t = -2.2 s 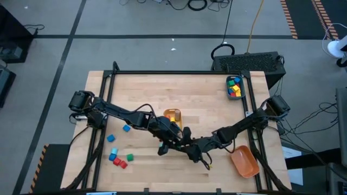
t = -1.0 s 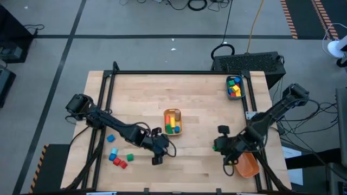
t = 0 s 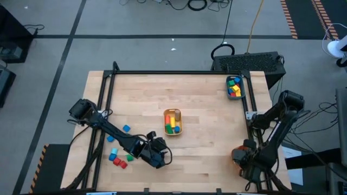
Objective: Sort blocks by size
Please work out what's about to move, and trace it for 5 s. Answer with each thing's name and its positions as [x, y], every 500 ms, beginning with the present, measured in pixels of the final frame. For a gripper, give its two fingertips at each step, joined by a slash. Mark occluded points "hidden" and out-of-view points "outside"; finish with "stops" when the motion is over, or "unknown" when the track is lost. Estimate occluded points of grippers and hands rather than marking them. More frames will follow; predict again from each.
light blue cube: hidden hidden [164, 146] [164, 146] [168, 149] [177, 157] [180, 156] hidden hidden [186, 161] [205, 158]
robot's left gripper: [166, 145]/[168, 152] [161, 139]/[165, 144] [162, 144]/[166, 149] [161, 145]/[164, 149] [168, 147]/[170, 151] [179, 155]/[180, 160] [182, 155]/[183, 160] [182, 155]/[183, 160] [183, 155]/[183, 161] [181, 155]/[182, 163] [168, 144]/[170, 152]
robot's right gripper: [241, 162]/[242, 158] [243, 156]/[245, 150] [242, 156]/[244, 150] [242, 155]/[244, 150] [226, 159]/[226, 154] [204, 162]/[204, 156] [187, 160]/[185, 153] [179, 160]/[177, 155] [179, 158]/[178, 157] [184, 162]/[183, 160] [203, 158]/[202, 156]

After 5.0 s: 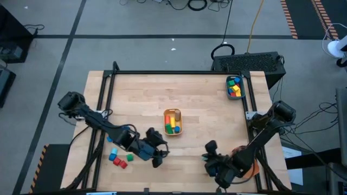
robot's left gripper: [168, 144]/[170, 152] [147, 133]/[152, 140] [141, 131]/[147, 137] [141, 130]/[146, 137] [135, 129]/[141, 136] [122, 124]/[125, 131] [130, 124]/[126, 131] [130, 124]/[125, 131] [127, 124]/[122, 131] [128, 128]/[126, 132] [134, 138]/[133, 142]
robot's right gripper: [203, 158]/[202, 156] [223, 158]/[223, 155] [239, 157]/[240, 155] [243, 156]/[245, 151] [241, 153]/[243, 148] [237, 153]/[239, 148] [235, 154]/[236, 149] [234, 156]/[236, 151] [234, 156]/[235, 151] [234, 157]/[235, 151] [224, 158]/[225, 153]

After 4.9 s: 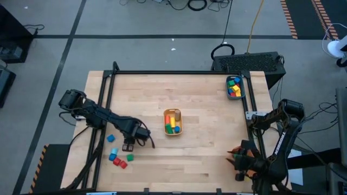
blue cube: hidden hidden [170, 142] [173, 144] hidden hidden [180, 150] [202, 160] [220, 167] hidden [239, 162]
robot's left gripper: [132, 136]/[131, 140] [154, 144]/[154, 149] [165, 140]/[165, 144] [175, 144]/[175, 148] [178, 145]/[177, 149] [179, 145]/[178, 149] [174, 141]/[173, 147] [155, 139]/[156, 146] [146, 141]/[147, 149] [145, 143]/[146, 151] [144, 145]/[145, 153]
robot's right gripper: [227, 157]/[228, 152] [213, 157]/[213, 152] [194, 156]/[193, 151] [183, 151]/[182, 145] [175, 153]/[173, 145] [174, 149]/[173, 146] [178, 150]/[177, 148] [200, 160]/[199, 157] [224, 167]/[223, 164] [240, 160]/[241, 157] [244, 158]/[248, 152]

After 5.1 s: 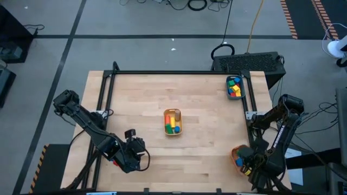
robot's left gripper: [144, 146]/[145, 154] [139, 150]/[140, 157] [130, 154]/[136, 158] [124, 156]/[131, 157] [130, 158]/[136, 158] [132, 154]/[138, 156] [138, 152]/[142, 157] [142, 157]/[142, 164] [137, 156]/[138, 167] [136, 157]/[137, 167] [141, 159]/[141, 164]
robot's right gripper: [246, 157]/[250, 150] [244, 150]/[248, 144] [244, 149]/[248, 144] [244, 150]/[248, 145] [242, 149]/[246, 144] [241, 149]/[244, 144] [241, 150]/[244, 145] [240, 150]/[244, 145] [240, 150]/[244, 145] [240, 150]/[244, 145] [232, 153]/[234, 147]

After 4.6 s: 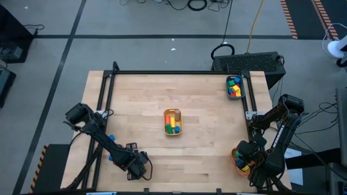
green cube: hidden hidden hidden [171, 156] hidden hidden hidden [176, 158] [204, 158] hidden hidden
robot's left gripper: [136, 158]/[137, 166] [144, 160]/[144, 165] [162, 155]/[162, 161] [173, 156]/[172, 161] [175, 154]/[174, 159] [177, 155]/[175, 160] [178, 155]/[177, 160] [173, 148]/[171, 158] [156, 139]/[156, 150] [140, 142]/[142, 153] [135, 140]/[138, 151]
robot's right gripper: [240, 150]/[244, 145] [227, 155]/[229, 148] [202, 154]/[202, 148] [183, 159]/[180, 154] [176, 158]/[173, 153] [174, 157]/[172, 153] [174, 158]/[172, 156] [176, 158]/[176, 157] [206, 159]/[205, 157] [236, 160]/[235, 158] [245, 157]/[246, 154]

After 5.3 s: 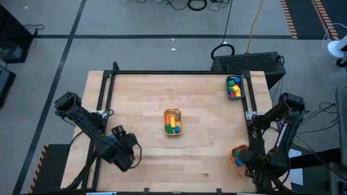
blue cube: [111, 138] hidden hidden hidden hidden hidden hidden hidden [169, 152] hidden hidden
robot's left gripper: [129, 136]/[133, 146] [120, 134]/[126, 142] [108, 134]/[114, 141] [109, 135]/[114, 143] [113, 138]/[115, 141] [131, 144]/[133, 148] [148, 143]/[150, 146] [162, 146]/[163, 150] [170, 150]/[170, 154] [175, 153]/[175, 158] [176, 154]/[175, 159]
robot's right gripper: [245, 158]/[247, 151] [239, 155]/[240, 149] [233, 158]/[234, 151] [233, 158]/[234, 152] [231, 158]/[231, 152] [214, 163]/[214, 156] [201, 157]/[200, 151] [189, 158]/[186, 153] [176, 156]/[173, 151] [174, 159]/[171, 154] [174, 158]/[172, 156]

